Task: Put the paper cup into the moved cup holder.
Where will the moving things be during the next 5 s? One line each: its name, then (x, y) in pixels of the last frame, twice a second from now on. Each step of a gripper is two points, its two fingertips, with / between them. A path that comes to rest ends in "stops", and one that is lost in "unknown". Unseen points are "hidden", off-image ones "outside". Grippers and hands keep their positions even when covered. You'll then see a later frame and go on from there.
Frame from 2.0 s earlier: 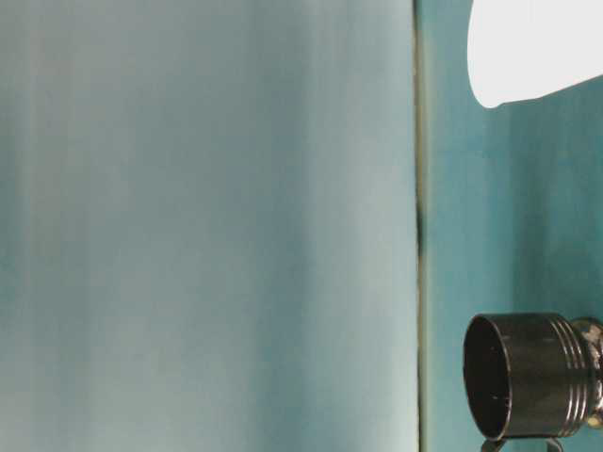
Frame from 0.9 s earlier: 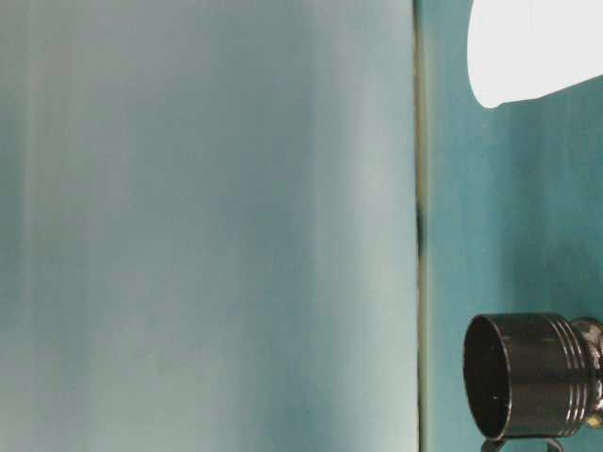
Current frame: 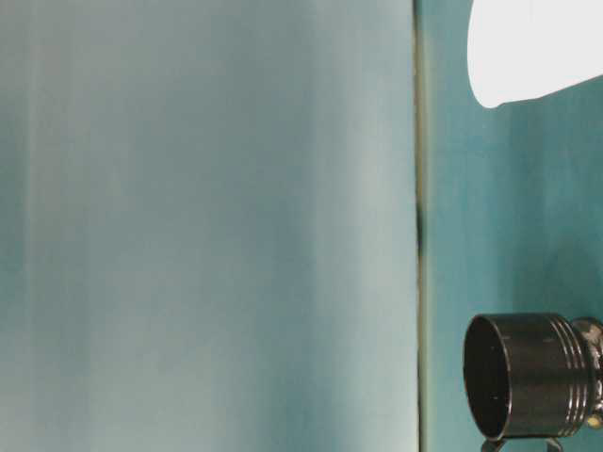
black metal cup holder: (533, 379) (533, 379) (533, 379) (533, 379) (532, 376) (526, 354) (522, 292) (517, 230) (535, 202) (547, 202) (548, 202)
left gripper: outside outside outside (531, 450)/(498, 442) (531, 447)/(505, 441) (511, 423)/(495, 417) (505, 363)/(489, 357) (498, 302)/(482, 297) (525, 273)/(508, 268) (557, 273)/(537, 269) (564, 274)/(542, 269)

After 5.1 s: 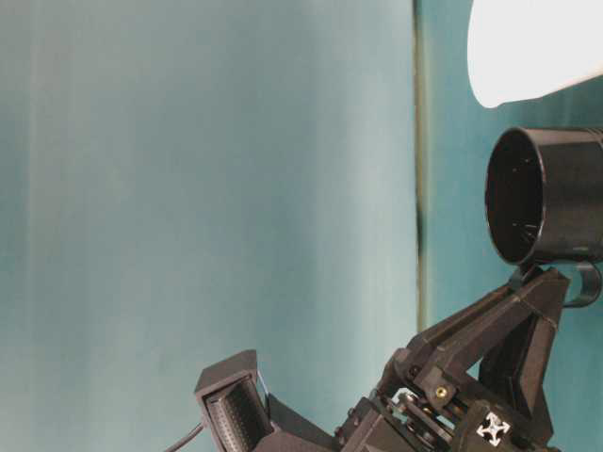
black metal cup holder: (548, 202) (546, 190) (546, 193) stops
white paper cup: (532, 45) (532, 45) (532, 45) (532, 45) (532, 45) (532, 45) (532, 45) (532, 45) (532, 45) (532, 43) (500, 39)
left gripper: (564, 274)/(543, 269) (601, 296)/(561, 296) (568, 327)/(526, 318) (534, 357)/(490, 341) (474, 403)/(439, 379) (419, 446)/(394, 415) (421, 447)/(396, 416) (422, 447)/(399, 417) (425, 448)/(401, 418) (429, 448)/(406, 418) (429, 448)/(406, 418)
right gripper: outside outside outside outside outside outside outside outside (518, 43)/(503, 39) (535, 35)/(521, 32) (497, 22)/(489, 21)

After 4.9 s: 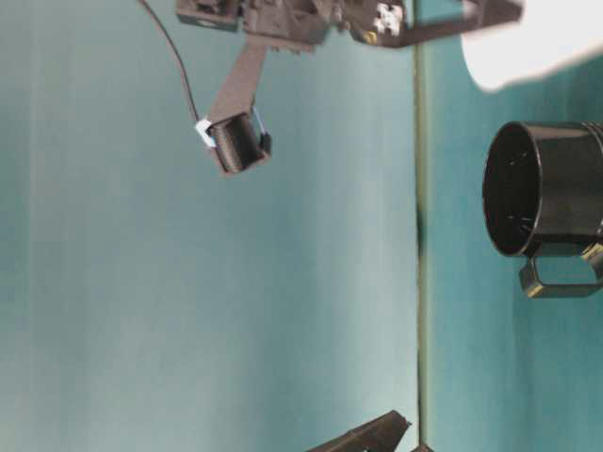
white paper cup: (528, 32) (352, 80) (401, 178) (468, 192) (494, 186) (501, 184) stops
left gripper: (429, 448)/(406, 418) (430, 446)/(407, 417) (430, 446)/(407, 416) (433, 442)/(408, 412) (441, 432)/(411, 401) stops
right gripper: (531, 12)/(523, 11) (310, 75)/(305, 73) (373, 166)/(367, 164) (457, 185)/(450, 183) (492, 177)/(485, 176) (498, 175)/(491, 173) (494, 182)/(477, 172) (487, 185)/(466, 174) (445, 190)/(431, 175) (383, 192)/(380, 171) (347, 176)/(350, 155)

